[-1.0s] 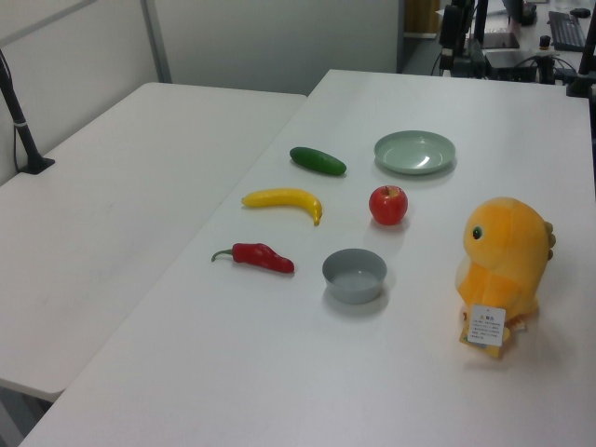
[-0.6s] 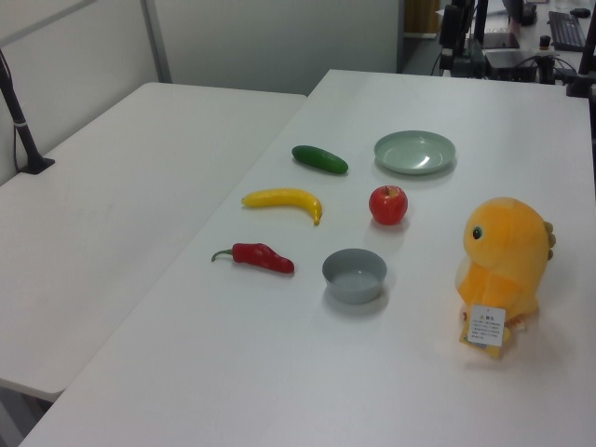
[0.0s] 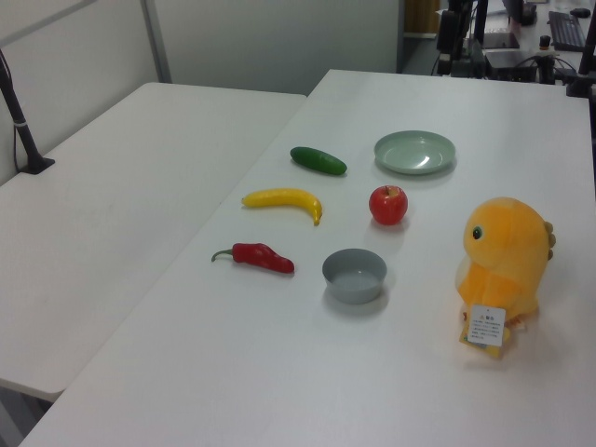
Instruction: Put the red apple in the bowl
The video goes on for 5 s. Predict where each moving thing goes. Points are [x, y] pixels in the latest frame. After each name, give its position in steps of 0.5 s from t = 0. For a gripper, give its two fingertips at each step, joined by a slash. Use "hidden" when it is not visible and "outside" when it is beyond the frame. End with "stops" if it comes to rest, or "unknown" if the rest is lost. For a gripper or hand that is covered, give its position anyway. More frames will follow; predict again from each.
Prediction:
red apple: [388, 205] [388, 205] [388, 205] [388, 205] [388, 205] [388, 205] [388, 205] [388, 206] [387, 205] [383, 177] [389, 141]
gripper: [454, 60]/[443, 73] [428, 79]/[416, 94] [417, 106]/[405, 122] [409, 126]/[398, 143] [402, 144]/[390, 162] [391, 168]/[380, 187] [390, 183]/[379, 203] [391, 190]/[384, 211] [390, 192]/[384, 210] [387, 168]/[380, 186] [393, 129]/[386, 144]

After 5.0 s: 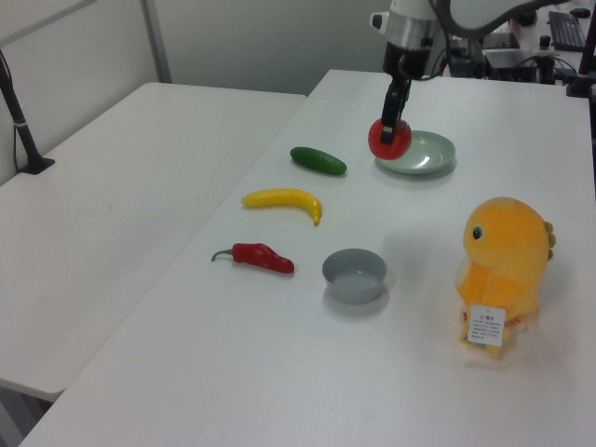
red apple: [389, 139] [381, 180] [359, 222] [345, 252] [346, 259] [349, 265] [354, 272] stops
gripper: [393, 128]/[386, 143] [388, 158]/[377, 174] [355, 212]/[344, 231] [349, 239]/[338, 259] [349, 245]/[339, 265] [351, 238]/[337, 263] [354, 225]/[340, 249] [396, 143]/[381, 163] [444, 77]/[425, 92] [468, 44]/[445, 55] [468, 40]/[455, 50]

